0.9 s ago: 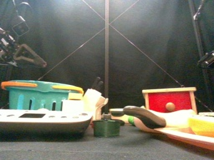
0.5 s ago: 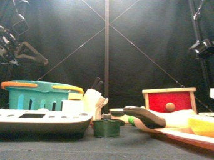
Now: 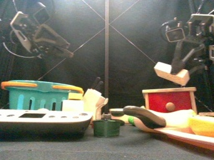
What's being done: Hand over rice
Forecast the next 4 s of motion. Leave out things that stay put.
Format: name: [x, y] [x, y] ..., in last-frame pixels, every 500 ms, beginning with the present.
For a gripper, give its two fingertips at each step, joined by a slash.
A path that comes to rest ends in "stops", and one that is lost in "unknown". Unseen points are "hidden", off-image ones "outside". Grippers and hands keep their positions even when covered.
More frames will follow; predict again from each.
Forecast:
small white rice box: [172, 73] [156, 76] [140, 78] [127, 80] stops
left gripper: [69, 45]/[73, 55] [87, 48]/[87, 60] [105, 51]/[102, 65] [119, 54]/[113, 69] [117, 56]/[111, 70] [117, 60]/[112, 73] [123, 66]/[116, 76] [124, 68]/[119, 75] [124, 69]/[119, 75]
right gripper: [174, 74]/[177, 73] [158, 78]/[161, 77] [142, 82]/[146, 80] [129, 85]/[133, 83] stops

